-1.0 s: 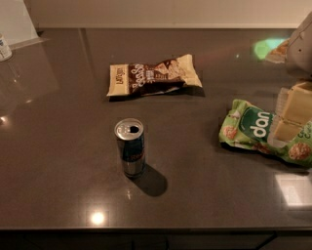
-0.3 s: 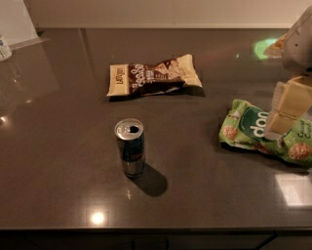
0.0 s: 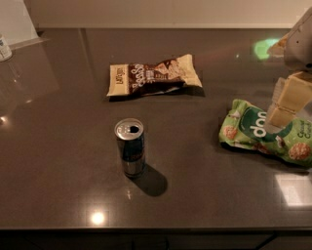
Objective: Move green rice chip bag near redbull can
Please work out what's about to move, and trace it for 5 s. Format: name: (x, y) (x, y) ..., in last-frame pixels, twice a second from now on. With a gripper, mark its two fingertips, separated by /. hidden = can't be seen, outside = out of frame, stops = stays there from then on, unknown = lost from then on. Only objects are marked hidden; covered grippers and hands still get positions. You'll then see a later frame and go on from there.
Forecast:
green rice chip bag: (271, 133) (271, 133) (271, 133) (271, 133) (271, 133) (271, 133) (269, 130) (263, 126) (251, 120) (232, 121) (216, 129)
robot gripper: (271, 130)/(268, 52) (277, 134)/(279, 64) (283, 141)/(290, 73) (289, 150)/(293, 84) (289, 158)/(292, 94) (288, 157)/(290, 101) (284, 149)/(284, 114) (277, 139)/(275, 120) (264, 127)/(262, 114) (246, 127)/(245, 114) (232, 134)/(231, 121)

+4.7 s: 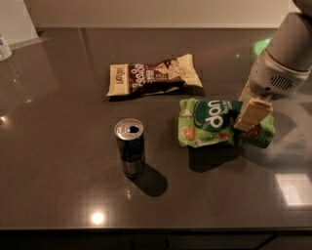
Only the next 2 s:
green rice chip bag: (225, 123) (212, 132) (205, 139) (201, 146) (197, 153)
robot gripper: (239, 129)/(238, 116) (228, 137)/(227, 123) (222, 144)/(220, 127) (219, 150)/(215, 130) (216, 156)/(210, 132)

